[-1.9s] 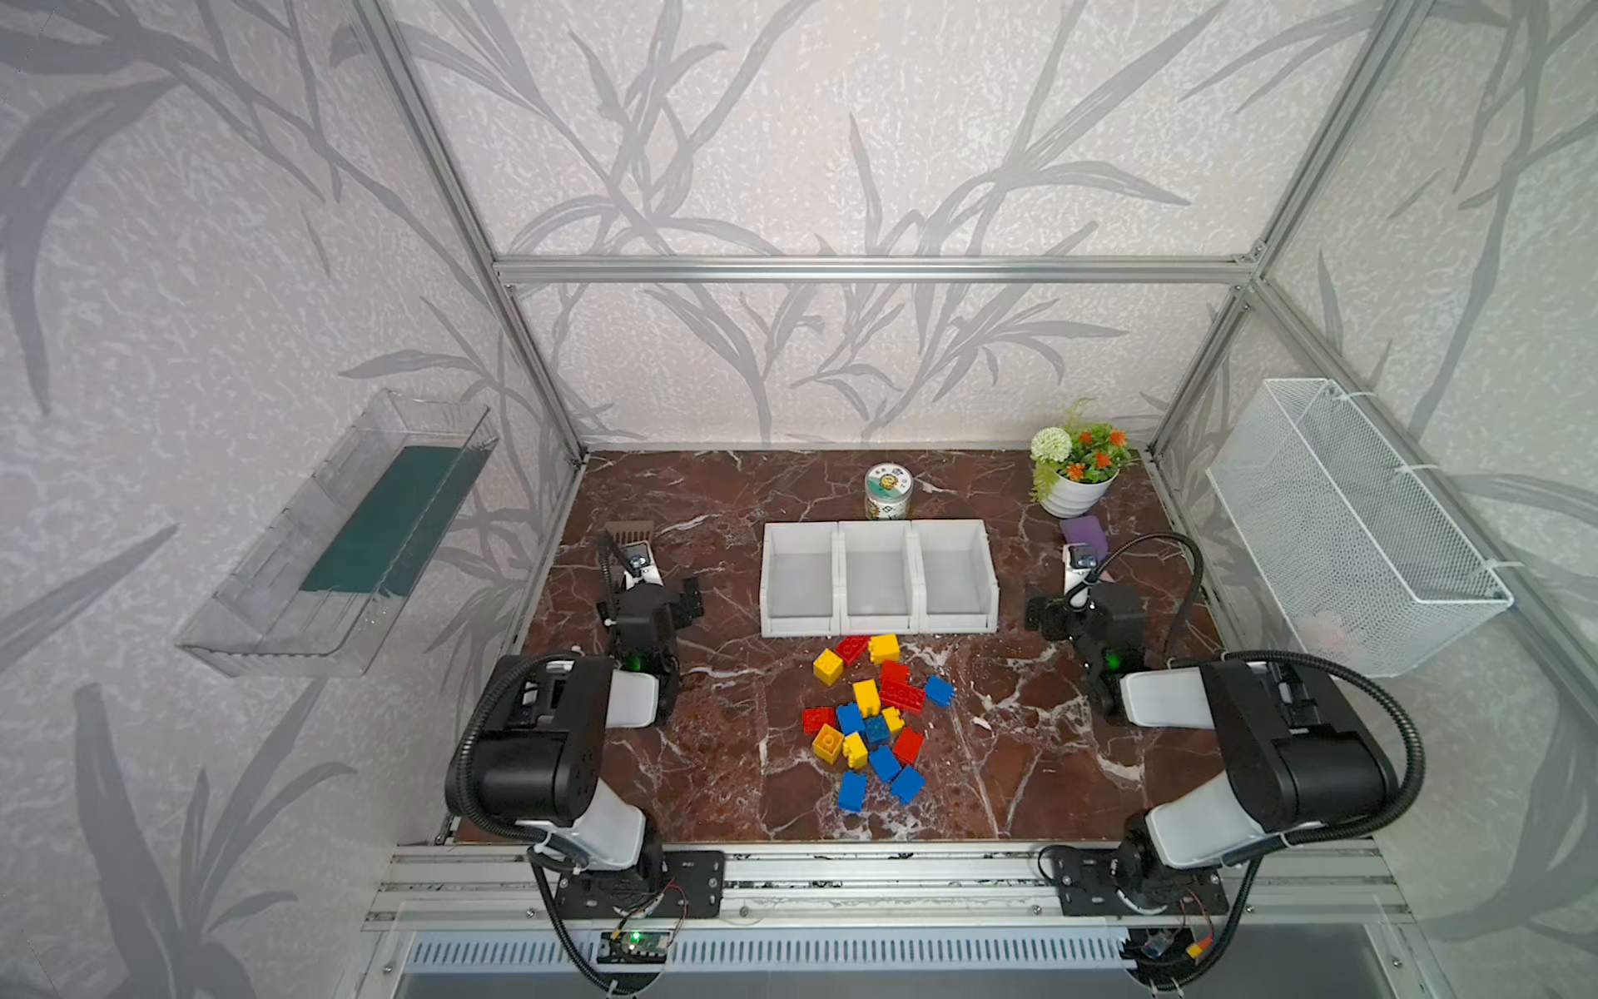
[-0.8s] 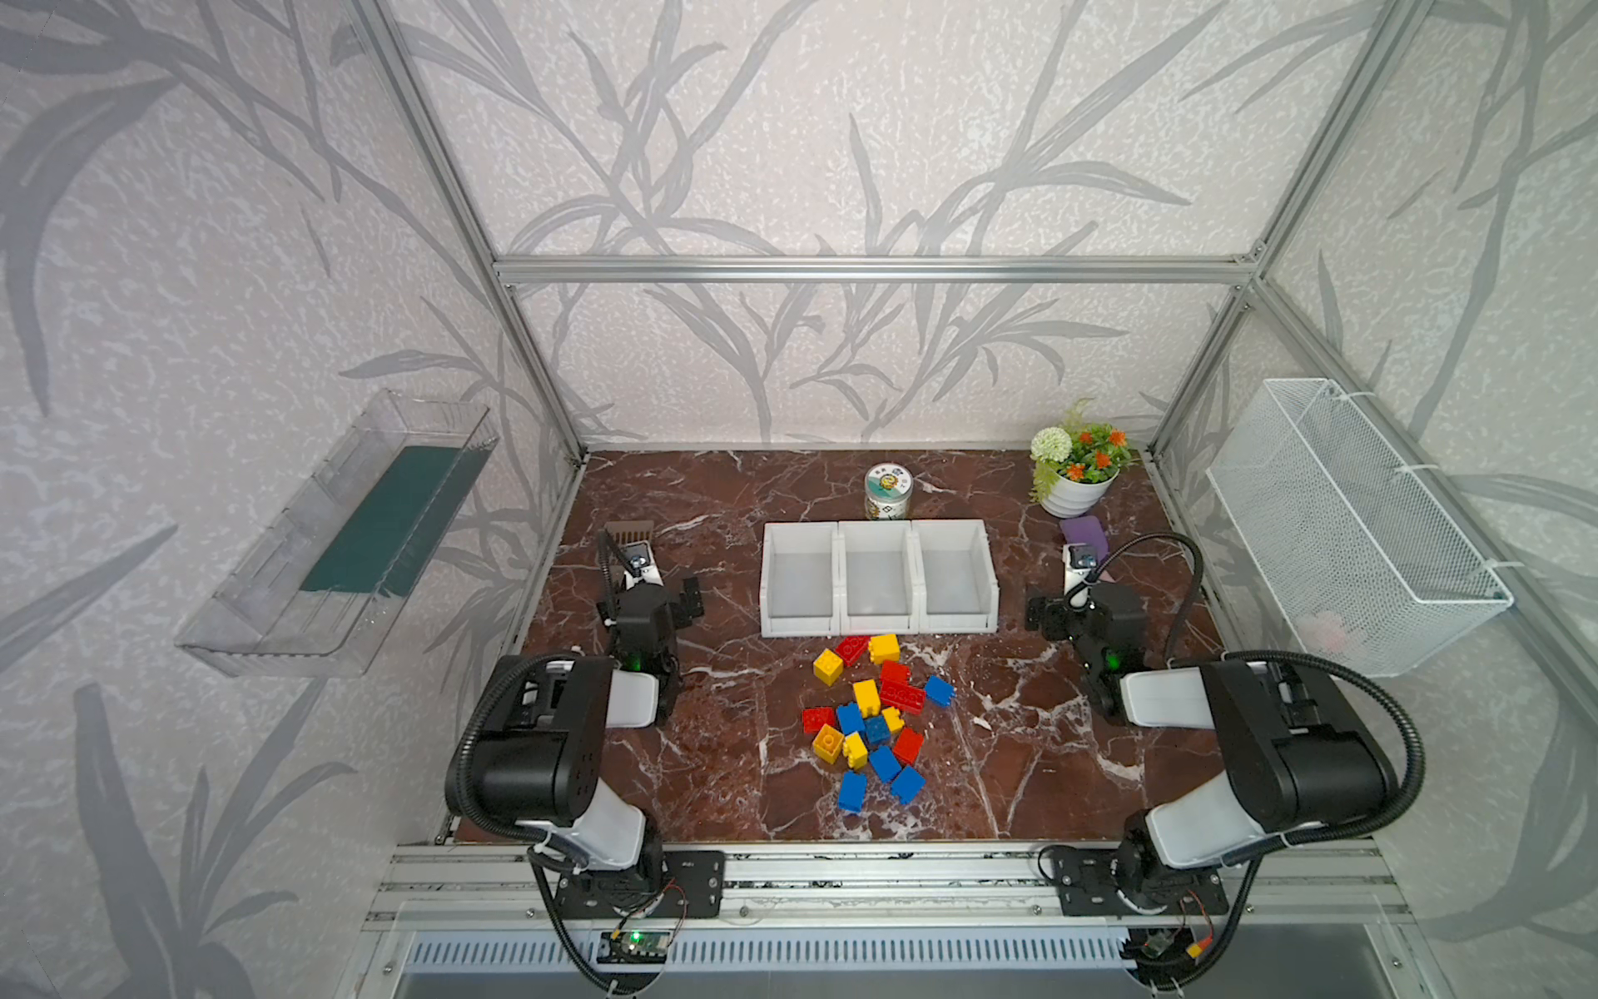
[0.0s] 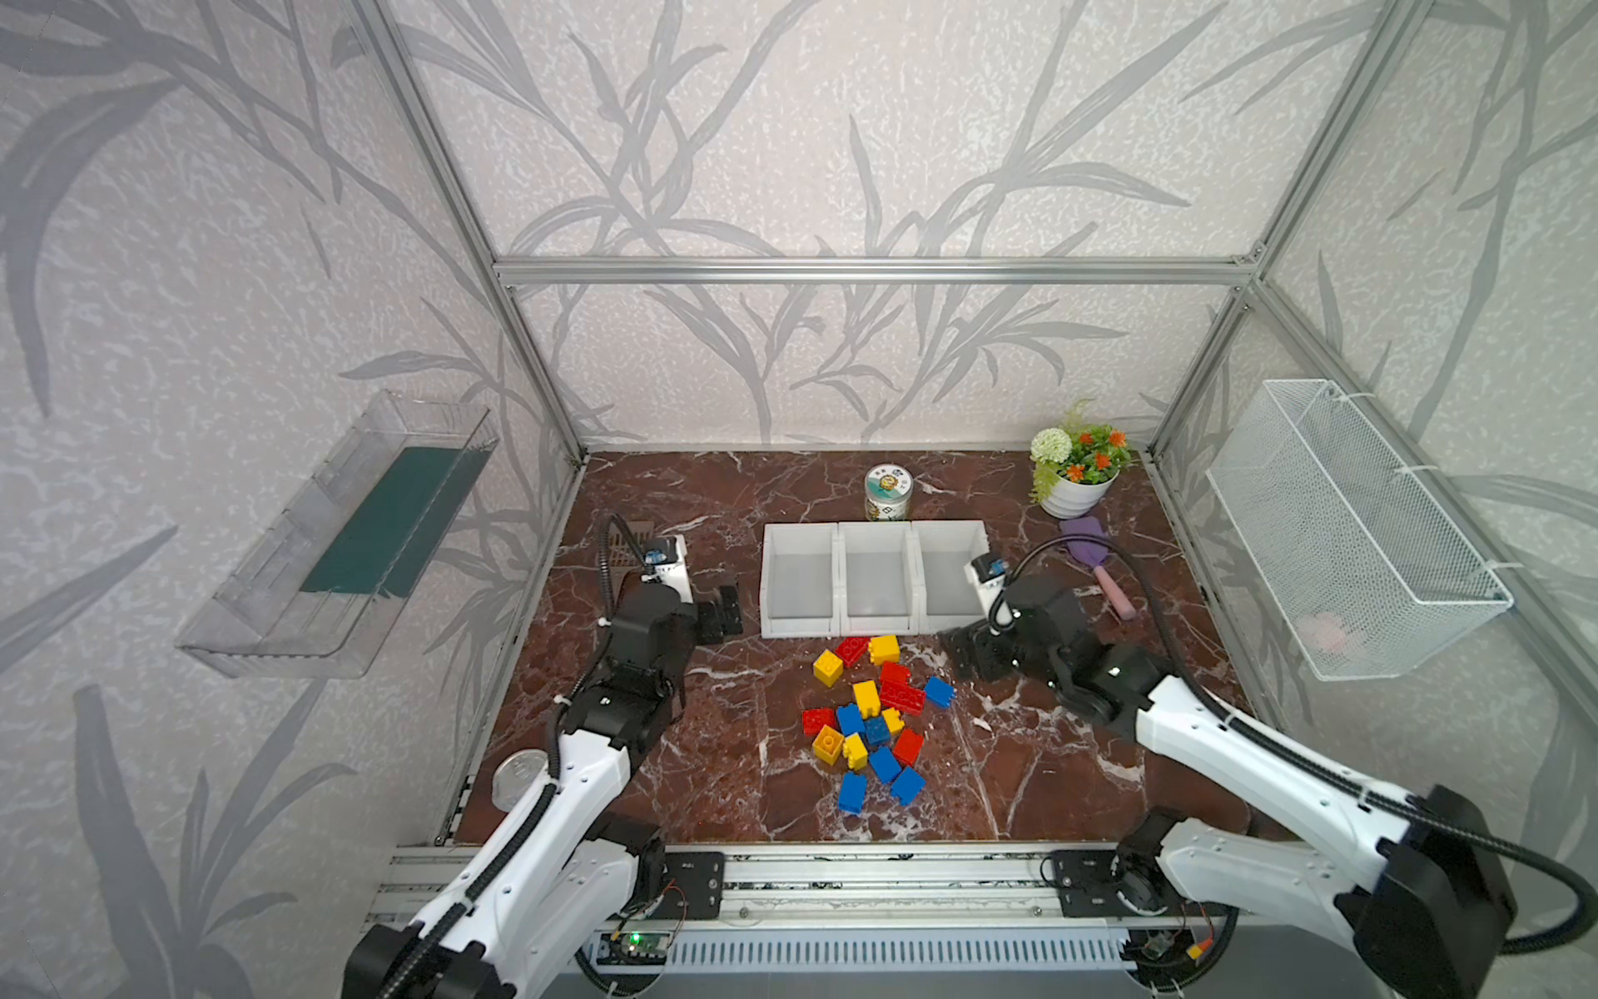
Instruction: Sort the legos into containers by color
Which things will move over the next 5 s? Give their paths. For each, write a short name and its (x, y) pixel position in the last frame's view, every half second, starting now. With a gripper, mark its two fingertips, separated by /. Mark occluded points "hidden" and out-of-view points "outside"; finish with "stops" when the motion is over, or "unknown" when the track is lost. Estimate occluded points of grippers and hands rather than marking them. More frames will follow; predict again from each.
long red lego brick: (901, 694) (901, 694) (899, 692) (900, 688) (903, 683) (871, 602) hidden (876, 579) stops
left gripper: (732, 587)/(739, 629) (752, 622)/(756, 664) (752, 622)/(756, 664) (752, 622)/(756, 665) (752, 622)/(756, 667) (752, 631)/(756, 675) (758, 638)/(763, 683) (783, 647)/(782, 692) (833, 643)/(822, 686) (844, 652)/(827, 688) (840, 656)/(826, 685)
right gripper: (944, 634)/(959, 677) (904, 689)/(926, 729) (889, 684)/(914, 719) (896, 690)/(916, 718) (907, 692)/(927, 721) (868, 618)/(888, 648) (855, 598)/(877, 635) (893, 611)/(913, 651) (941, 636)/(955, 680) (961, 644)/(974, 691) (970, 644)/(980, 694)

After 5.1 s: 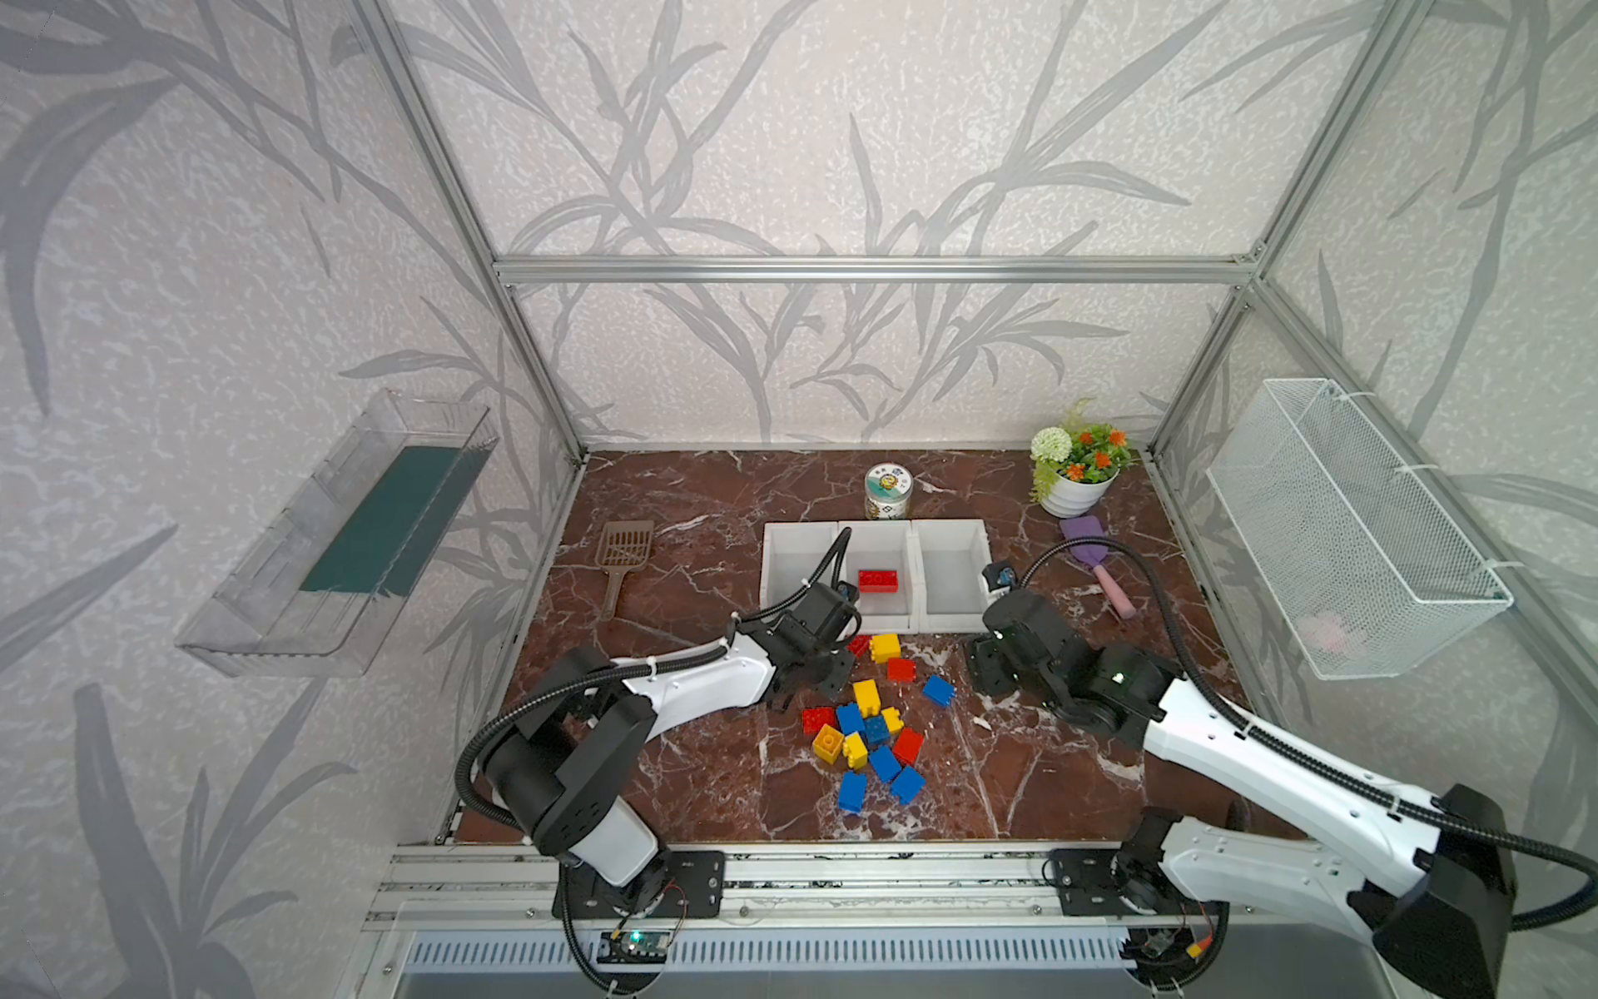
blue lego brick: (939, 692) (939, 692) (939, 692) (939, 692) (939, 692) hidden (939, 689) hidden hidden (944, 587) (936, 582)
left gripper: (839, 657)/(826, 684) (837, 593)/(825, 624) (824, 566)/(814, 600) (824, 559)/(814, 604) (791, 594)/(784, 639) (779, 614)/(776, 662) (780, 614)/(777, 662) (783, 614)/(779, 664) (789, 614)/(784, 664) (790, 618)/(785, 668) (801, 638)/(794, 687)
right gripper: (971, 644)/(981, 694) (979, 646)/(987, 698) (986, 652)/(996, 702) (986, 652)/(996, 702) (946, 689)/(966, 732) (916, 682)/(941, 719) (929, 658)/(947, 688) (942, 610)/(956, 642) (943, 583)/(954, 619) (943, 564)/(953, 606) (953, 574)/(962, 620)

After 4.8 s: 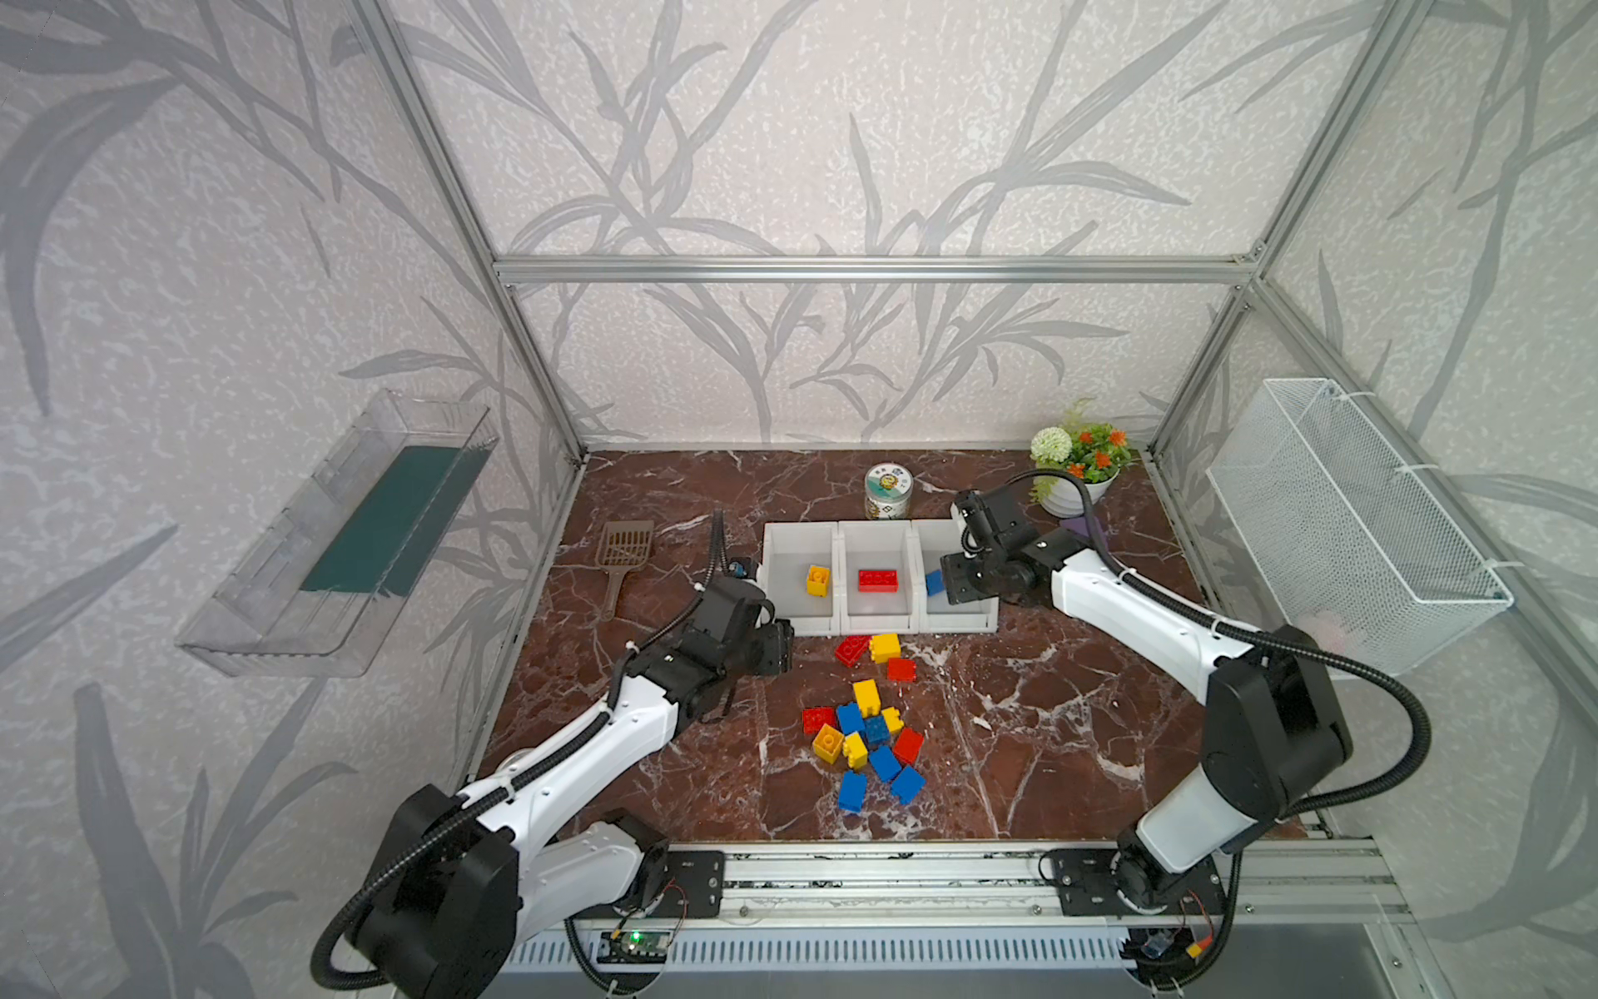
yellow lego brick: (826, 742) (826, 742) (826, 742) hidden hidden hidden hidden hidden (796, 607) stops
left gripper: (791, 622)/(787, 672) (815, 662)/(805, 711) (835, 700)/(820, 747) (842, 723)/(825, 767) (842, 726)/(826, 763) (839, 727)/(826, 760) (849, 717)/(834, 751) (835, 616)/(823, 649) (829, 562)/(819, 601) (819, 564)/(811, 608) (798, 579)/(790, 626)
right gripper: (941, 557)/(951, 602) (970, 600)/(979, 648) (994, 634)/(1001, 685) (994, 634)/(1001, 687) (998, 640)/(1005, 693) (1003, 648)/(1008, 698) (1008, 651)/(1013, 701) (1010, 652)/(1015, 702) (1011, 652)/(1016, 702) (1007, 650)/(1013, 700) (978, 661)/(989, 710)

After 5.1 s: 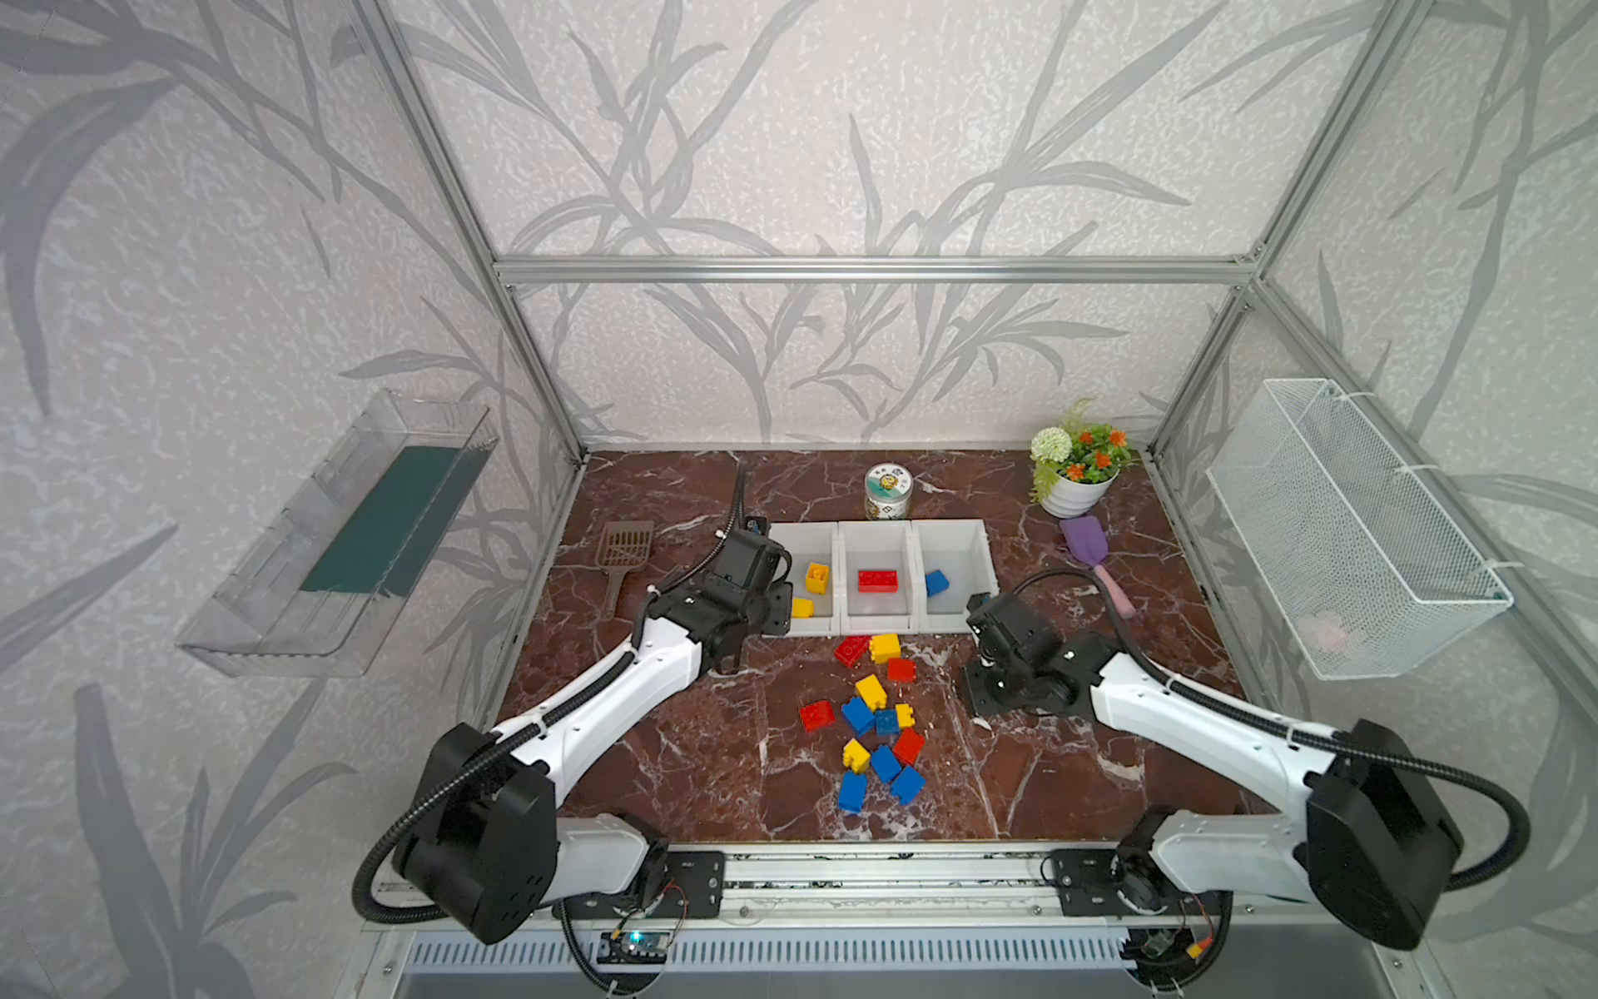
red lego brick: (899, 669) hidden hidden hidden hidden hidden hidden (871, 604) stops
left gripper: (791, 584)/(784, 632) (778, 599)/(773, 647) (772, 604)/(767, 654) (772, 605)/(767, 655) (774, 607)/(769, 657) (772, 607)/(767, 657) (763, 616)/(760, 666) (762, 617)/(759, 667) (770, 632)/(766, 682) (804, 667)/(797, 715) (827, 678)/(816, 725)
right gripper: (966, 667)/(979, 714) (903, 654)/(915, 697) (874, 652)/(889, 692) (883, 659)/(895, 691) (897, 658)/(909, 691) (888, 615)/(900, 648) (852, 583)/(864, 616) (842, 566)/(855, 608) (898, 597)/(908, 642) (945, 647)/(955, 692) (949, 654)/(959, 699)

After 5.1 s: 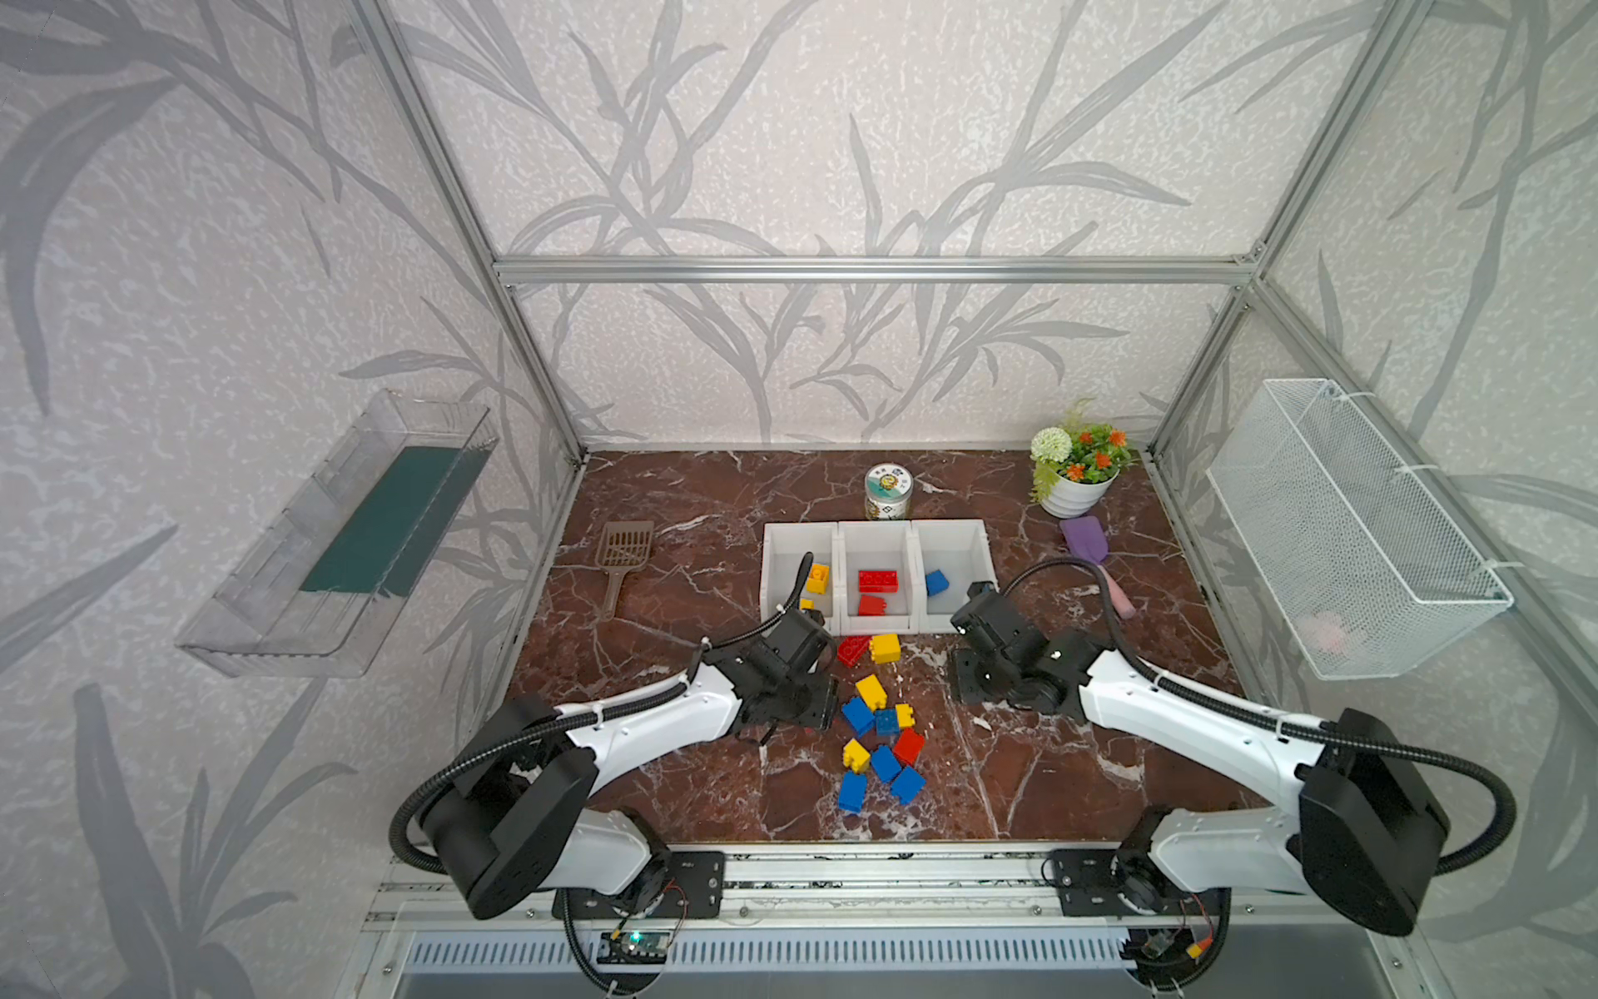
left gripper: (831, 679)/(819, 727) (839, 689)/(826, 730) (846, 698)/(831, 728) (856, 643)/(843, 674) (868, 596)/(856, 630) (885, 576)/(873, 615) (868, 580)/(857, 624) (812, 614)/(805, 660) (776, 637)/(771, 684) stops
right gripper: (949, 654)/(959, 699) (950, 654)/(959, 699) (953, 655)/(960, 700) (961, 656)/(968, 702) (970, 659)/(977, 707) (986, 667)/(990, 718) (972, 664)/(976, 715) (926, 647)/(932, 694) (875, 630)/(888, 674) stops

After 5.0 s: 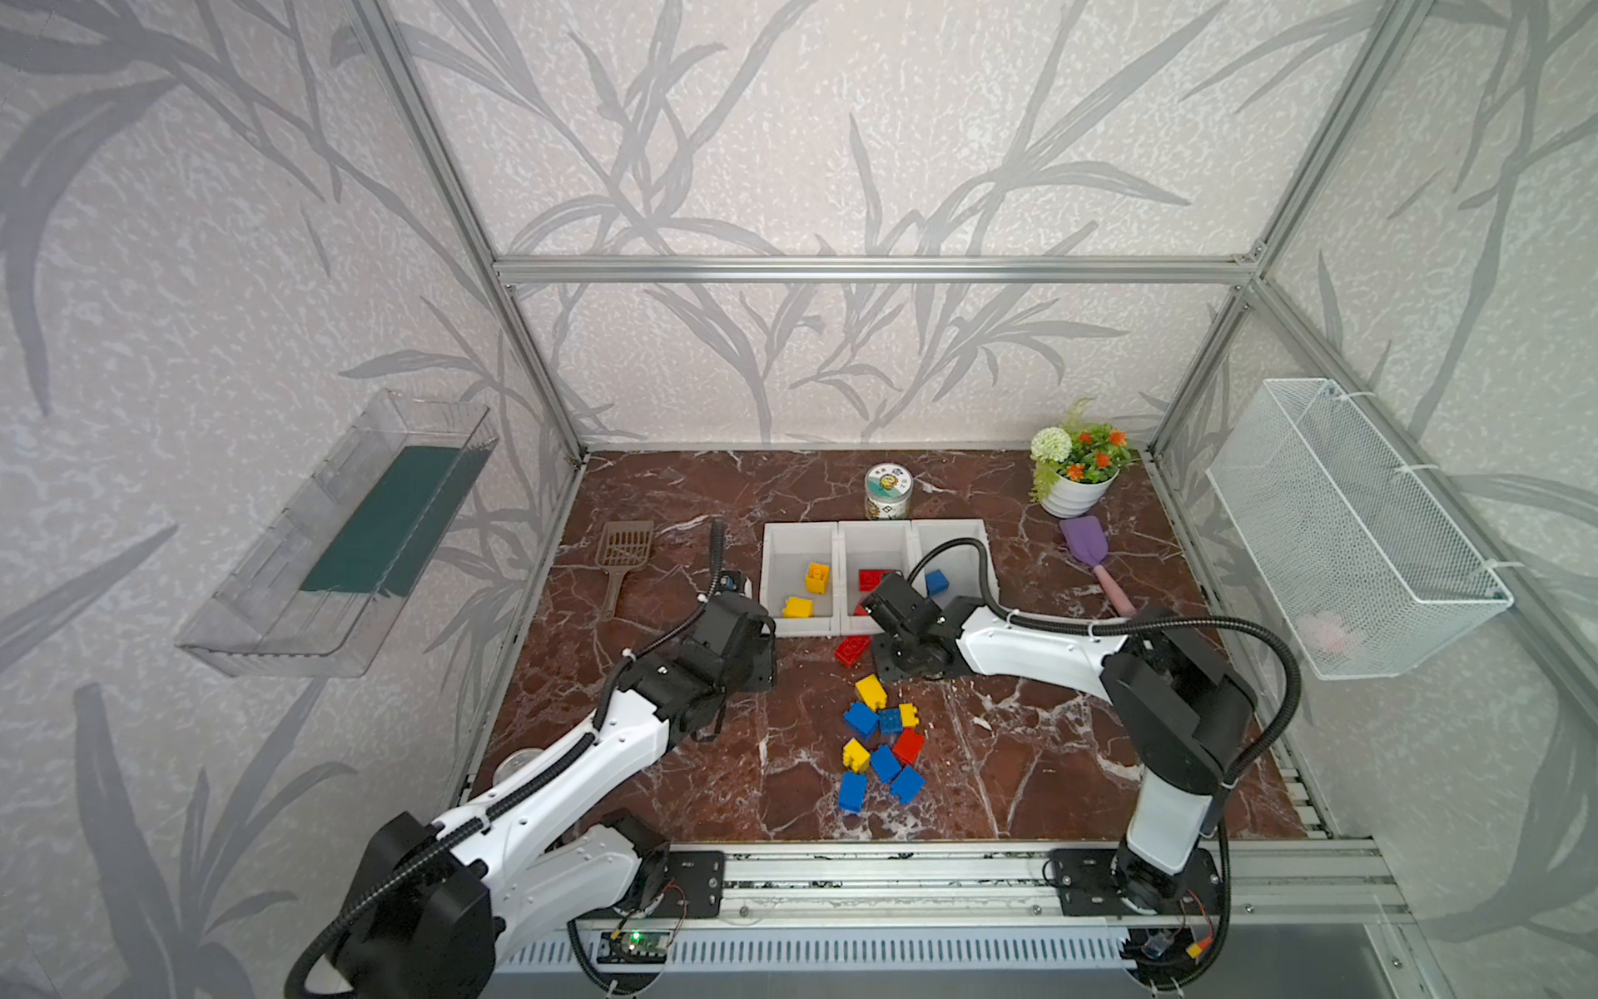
red lego brick: (851, 649) (851, 649) (851, 649) (851, 649) (852, 649) (854, 649) (856, 649) hidden hidden hidden (894, 589)
left gripper: (774, 639)/(769, 687) (772, 644)/(767, 694) (764, 652)/(761, 702) (764, 653)/(760, 703) (782, 654)/(774, 702) (819, 653)/(804, 697) (856, 652)/(834, 691) (870, 648)/(847, 682) (868, 644)/(849, 674) (869, 647)/(852, 677) (896, 609)/(878, 641)
right gripper: (871, 642)/(884, 677) (849, 602)/(864, 634) (794, 579)/(807, 611) (783, 573)/(799, 610) (809, 580)/(825, 622) (879, 601)/(889, 647) (948, 621)/(953, 672) (979, 632)/(982, 686) (984, 637)/(987, 692) (989, 640)/(994, 695) (1003, 641)/(1006, 696)

